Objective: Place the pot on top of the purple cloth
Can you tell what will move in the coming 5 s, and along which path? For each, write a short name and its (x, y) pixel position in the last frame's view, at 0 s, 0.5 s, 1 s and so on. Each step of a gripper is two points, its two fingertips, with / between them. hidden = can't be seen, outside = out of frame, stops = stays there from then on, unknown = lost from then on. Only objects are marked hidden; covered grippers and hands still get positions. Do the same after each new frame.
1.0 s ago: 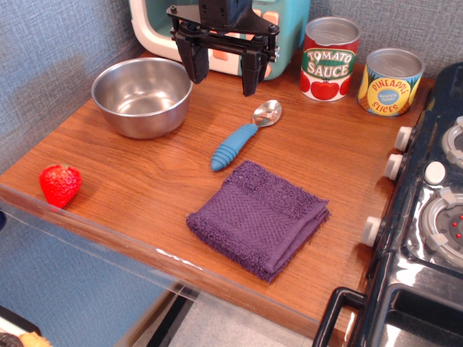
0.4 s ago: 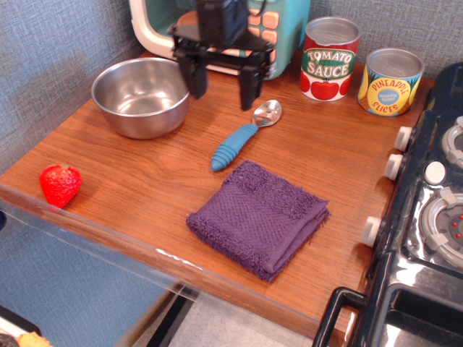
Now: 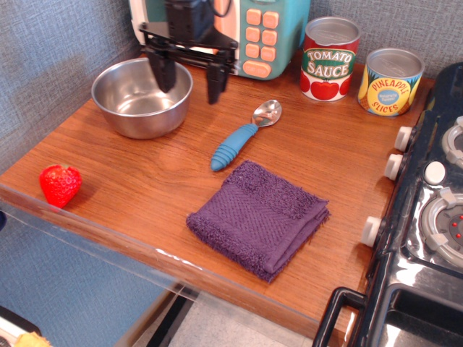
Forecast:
steel pot: (143, 98) (143, 98) (143, 98) (136, 100) (143, 109) (180, 103) (247, 166) (249, 181) (252, 183) stops
black robot gripper: (166, 92)/(213, 103) (157, 99)/(200, 109) (166, 112)/(200, 121) (172, 114)/(188, 121) (180, 117)/(190, 124) (222, 115)/(232, 122) (291, 189)/(301, 198) (284, 214)/(300, 227) (273, 216)/(315, 244) (242, 140)/(297, 161) (191, 60)/(249, 68)

